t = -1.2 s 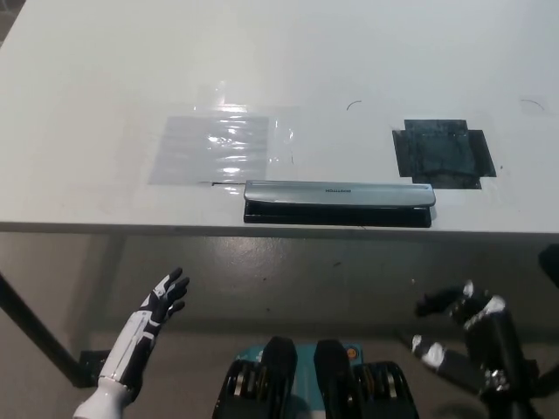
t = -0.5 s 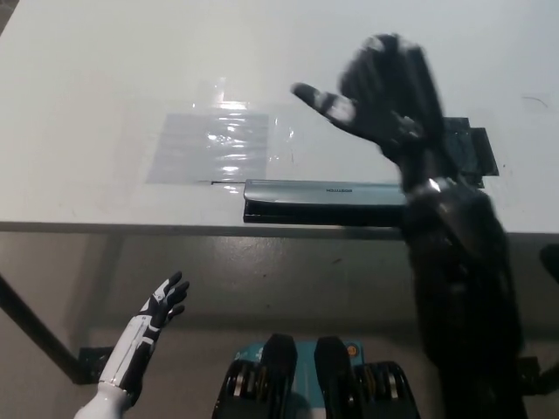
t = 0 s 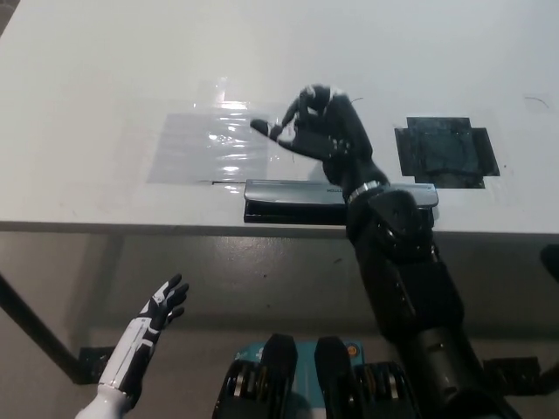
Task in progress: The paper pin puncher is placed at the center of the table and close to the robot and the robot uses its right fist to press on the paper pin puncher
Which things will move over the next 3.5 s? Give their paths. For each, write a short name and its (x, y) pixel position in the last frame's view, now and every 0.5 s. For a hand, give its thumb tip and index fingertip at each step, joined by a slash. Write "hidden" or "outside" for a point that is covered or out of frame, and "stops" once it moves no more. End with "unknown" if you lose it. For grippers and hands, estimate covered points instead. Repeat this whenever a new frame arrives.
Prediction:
right robot hand: (252, 123)/(282, 125) (270, 152)/(303, 152) (273, 159)/(312, 161) (265, 166)/(297, 164) (265, 169)/(288, 162) (317, 143)/(361, 147) (415, 205)/(449, 196) (408, 345)/(441, 281)

